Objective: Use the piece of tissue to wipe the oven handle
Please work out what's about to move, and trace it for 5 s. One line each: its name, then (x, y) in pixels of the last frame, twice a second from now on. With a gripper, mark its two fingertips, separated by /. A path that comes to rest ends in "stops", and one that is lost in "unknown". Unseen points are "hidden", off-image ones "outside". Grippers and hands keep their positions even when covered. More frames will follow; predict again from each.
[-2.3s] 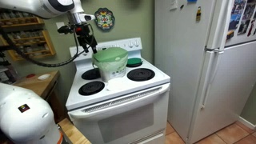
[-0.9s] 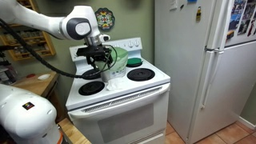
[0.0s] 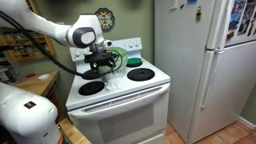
white tissue: (115, 84) (115, 84) (115, 84) (115, 85) (117, 84) (130, 84) (137, 84) (145, 91) (155, 97) (158, 97) (160, 97)
gripper: (112, 72)/(99, 74) (117, 78)/(105, 81) (119, 82)/(107, 85) (117, 87)/(109, 89) (115, 87)/(114, 87) (129, 86)/(129, 86) (135, 87)/(134, 87) (141, 92)/(141, 93) (152, 99)/(151, 99) (156, 97)/(156, 97) (159, 94)/(159, 94)

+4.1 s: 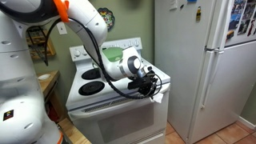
white tissue: (156, 98) (158, 97) (160, 97) (161, 97) (155, 99) (149, 102) (139, 102) (136, 102) (127, 104) (117, 107) (114, 108)
gripper: (152, 99)/(152, 99) (157, 96)/(156, 96) (160, 94)/(159, 94) (158, 96)/(158, 96) (155, 98)/(154, 98) (147, 99)/(146, 99) (136, 101)/(136, 101) (135, 101)/(134, 101) (127, 103)/(127, 102) (115, 106)/(114, 106) (113, 107)/(113, 106)

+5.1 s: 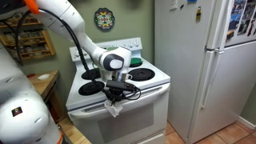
white tissue: (113, 108) (111, 109) (109, 109) (111, 108) (123, 104) (130, 102) (141, 100) (153, 99) (162, 93) (160, 85) (156, 84)
gripper: (113, 106)/(113, 106) (106, 109)/(105, 109) (96, 111)/(95, 110) (112, 106)/(111, 106) (125, 102)/(124, 102) (126, 102)/(125, 102) (139, 97)/(138, 97) (148, 98)/(148, 98) (156, 93)/(156, 93) (154, 84)/(154, 84) (150, 83)/(149, 83)

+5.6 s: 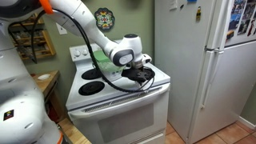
white tissue: (144, 87) (132, 89) (125, 88) (137, 88) (148, 87) (152, 86) (142, 88) (129, 90) (124, 87) (123, 79) (118, 80)
gripper: (141, 85)/(141, 85) (127, 88)/(127, 87) (121, 87)/(120, 87) (134, 84)/(134, 84) (145, 84)/(145, 84) (149, 84)/(149, 84) (139, 86)/(139, 86) (124, 89)/(123, 89) (123, 85)/(122, 85) (120, 77)/(120, 77) (122, 74)/(116, 76)

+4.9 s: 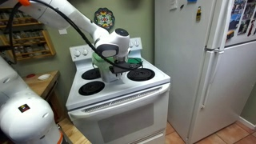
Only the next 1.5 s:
gripper: (121, 75)/(116, 76) (125, 73)/(115, 76) (130, 78)/(118, 80) (129, 82)/(116, 81)

